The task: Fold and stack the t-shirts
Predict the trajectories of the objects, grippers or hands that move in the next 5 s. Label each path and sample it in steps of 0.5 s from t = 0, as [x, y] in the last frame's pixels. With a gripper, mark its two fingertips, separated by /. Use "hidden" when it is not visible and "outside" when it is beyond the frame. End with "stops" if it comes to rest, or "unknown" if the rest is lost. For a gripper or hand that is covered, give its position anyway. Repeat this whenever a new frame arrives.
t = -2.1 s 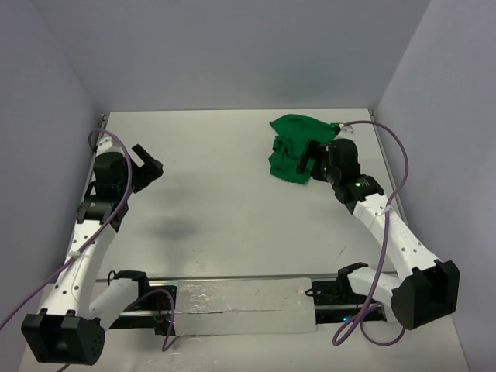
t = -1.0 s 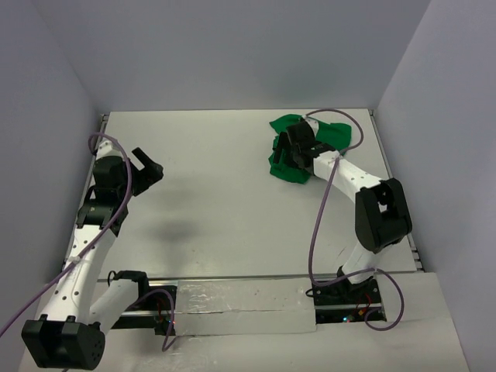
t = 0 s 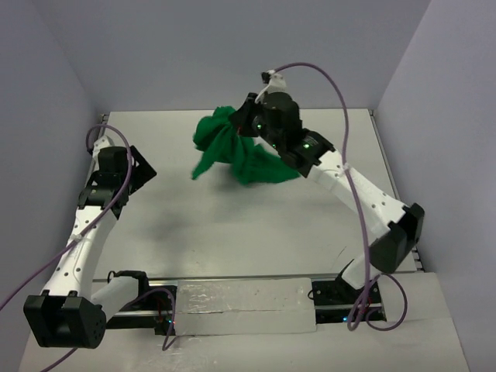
green t-shirt: [240, 151] [227, 196] [224, 205] stops
robot's left gripper: [128, 186]/[150, 170] [125, 175]/[146, 158] [165, 209]/[181, 196] [188, 256]/[200, 243] [191, 254]/[199, 243] [187, 254]/[196, 242] [194, 250]/[197, 246] [192, 241]/[192, 241] [182, 204]/[182, 204] [180, 206]/[180, 206] [175, 205]/[175, 205]
robot's right gripper: [231, 116]/[231, 116] [287, 160]/[304, 170] [259, 171]/[280, 172] [267, 184]/[289, 184] [267, 185]/[289, 185] [267, 187]/[289, 187] [266, 187]/[288, 187] [264, 192]/[286, 191] [254, 179]/[275, 181] [259, 176]/[272, 179] [272, 165]/[272, 165]

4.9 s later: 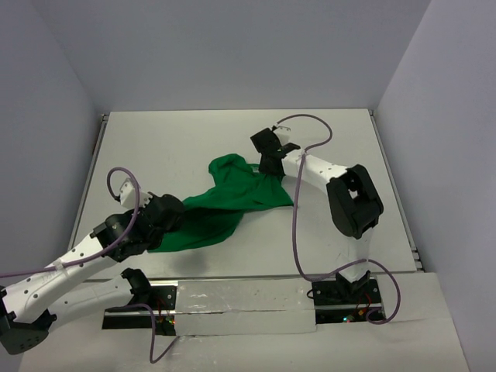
green t-shirt: [222, 207] [218, 191] [242, 114] [246, 156] [246, 180] [246, 180] [246, 180] [245, 179] [241, 165] [254, 160] [250, 191]
robot's left gripper: [178, 206]/[178, 206] [150, 169]/[150, 169] [135, 52]/[135, 52] [162, 182]/[162, 182] [165, 209]/[165, 209] [165, 209]/[165, 209] [165, 208]/[165, 208] [164, 208]/[164, 208] [153, 156]/[153, 156] [106, 114]/[106, 114] [96, 110]/[96, 110]
robot's right gripper: [269, 170]/[270, 170] [309, 131]/[310, 131] [345, 57]/[345, 58] [330, 160]/[338, 168] [314, 192]/[326, 205] [306, 234]/[318, 253] [298, 234]/[308, 254] [299, 231]/[299, 231] [311, 156]/[311, 156] [367, 104]/[367, 104] [401, 108]/[401, 108]

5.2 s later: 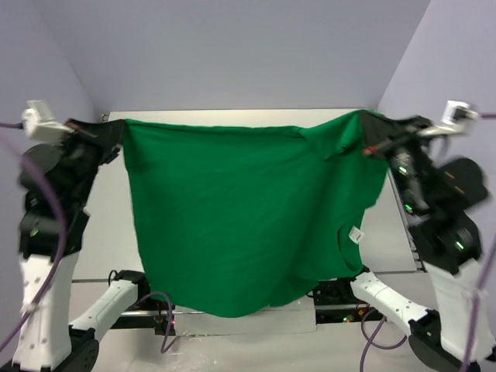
green t-shirt: [244, 206] [239, 214] [234, 208] [231, 200] [231, 204] [233, 208] stops
robot's left gripper: [123, 119]/[123, 119] [150, 158]/[150, 158] [139, 156]/[139, 156] [140, 154]/[140, 154] [140, 168]/[140, 168] [142, 178]/[142, 178] [136, 207]/[149, 190] [141, 191]/[152, 176] [147, 194]/[158, 180] stops
robot's right gripper: [359, 107]/[359, 107] [287, 131]/[287, 131] [267, 120]/[267, 120] [266, 130]/[267, 130] [277, 144]/[278, 144] [288, 164]/[288, 164] [294, 189]/[310, 198] [294, 183]/[302, 187] [295, 194]/[299, 196] [296, 194]/[300, 196] [300, 193]/[300, 193]

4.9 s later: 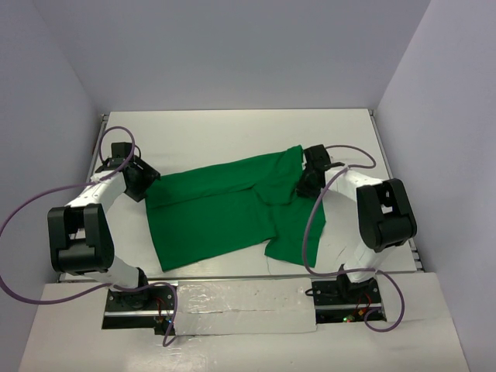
green t-shirt: [234, 209] [234, 209] [236, 211] [236, 211] [236, 211] [236, 211] [236, 211] [236, 211] [236, 211] [236, 210] [235, 188]
robot's left gripper: [147, 194]/[158, 180] [147, 194]/[158, 179] [147, 195]/[158, 180] [148, 196]/[159, 181] [148, 186]/[160, 172] [153, 191]/[164, 177] [148, 194]/[159, 180] [145, 190]/[157, 175] [154, 177]/[163, 167] [165, 185]/[165, 185] [166, 164]/[166, 164]
robot's right gripper: [299, 194]/[299, 194] [306, 190]/[306, 191] [306, 210]/[306, 210] [306, 208]/[313, 212] [296, 149]/[313, 157] [295, 158]/[309, 163] [300, 160]/[306, 162] [299, 148]/[315, 157] [295, 160]/[295, 160] [287, 167]/[287, 167] [280, 148]/[280, 148]

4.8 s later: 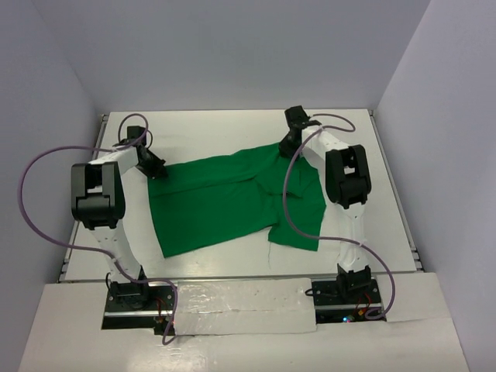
green t-shirt: [236, 198] [234, 180] [233, 179] stops
robot's left gripper: [166, 175]/[166, 175] [164, 153]/[164, 153] [155, 158]/[158, 155] [135, 178]/[143, 166] [148, 230]/[156, 218] [153, 224]/[158, 217] [155, 220]/[155, 220] [155, 222]/[155, 222] [153, 209]/[153, 209] [154, 213]/[154, 212] [151, 234]/[159, 221]
robot's right gripper: [283, 155]/[283, 155] [279, 143]/[279, 143] [277, 141]/[280, 145] [285, 133]/[296, 141] [292, 202]/[306, 209] [301, 211]/[314, 221] [302, 224]/[313, 234] [303, 226]/[303, 226] [306, 196]/[306, 197] [305, 188]/[305, 188] [304, 191]/[304, 191]

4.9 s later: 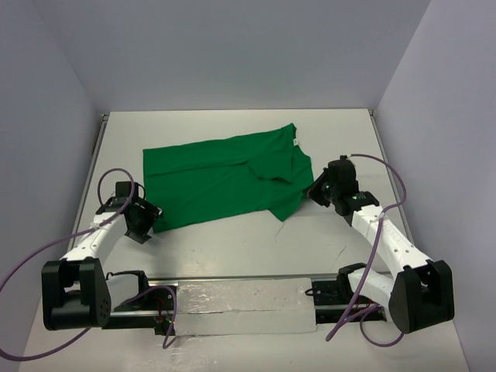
green t-shirt: [231, 176] [231, 176] [231, 176] [230, 172] [229, 166] stops
robot's left gripper: [150, 236]/[161, 218] [154, 230]/[158, 223] [155, 224]/[155, 224] [152, 208]/[152, 208] [149, 189]/[149, 189] [148, 182]/[148, 182] [143, 185]/[153, 169] [137, 172]/[150, 153] [145, 190]/[159, 173] stops
robot's right gripper: [304, 191]/[305, 191] [304, 191]/[304, 191] [304, 191]/[304, 191] [303, 174]/[303, 174] [298, 151]/[298, 151] [293, 143]/[293, 143] [280, 129]/[290, 137] [281, 147]/[294, 156] [270, 160]/[282, 170] [272, 160]/[277, 164] [273, 159]/[273, 159]

